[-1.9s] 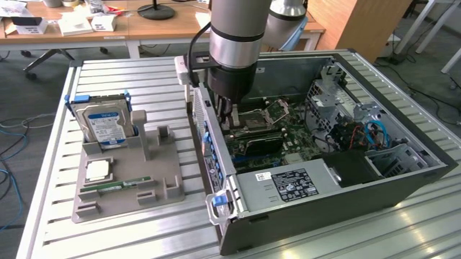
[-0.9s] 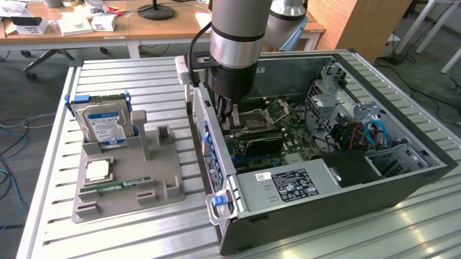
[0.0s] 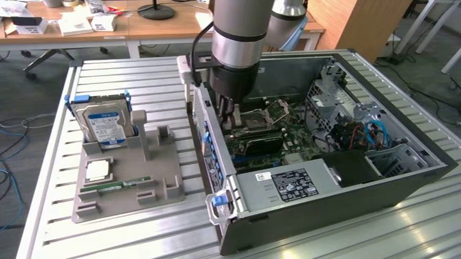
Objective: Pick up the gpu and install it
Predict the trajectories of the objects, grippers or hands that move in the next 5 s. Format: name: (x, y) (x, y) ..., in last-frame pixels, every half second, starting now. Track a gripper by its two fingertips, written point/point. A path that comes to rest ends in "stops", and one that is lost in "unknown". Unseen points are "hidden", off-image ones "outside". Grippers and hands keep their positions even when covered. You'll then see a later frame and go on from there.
gripper: (225, 131)/(225, 131) (226, 131)/(226, 131) (230, 130)/(230, 131) (235, 130)/(235, 130) (240, 129)/(240, 129) (245, 128)/(245, 128) (251, 127)/(251, 127) (256, 126)/(256, 127) stops

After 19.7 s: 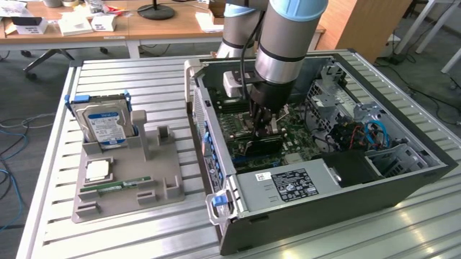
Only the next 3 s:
gripper: (256, 137)/(256, 137) (256, 137)/(256, 137) (256, 137)/(256, 137) (256, 137)/(256, 137) (256, 136)/(256, 136) (257, 132)/(257, 133) (258, 128)/(258, 128)

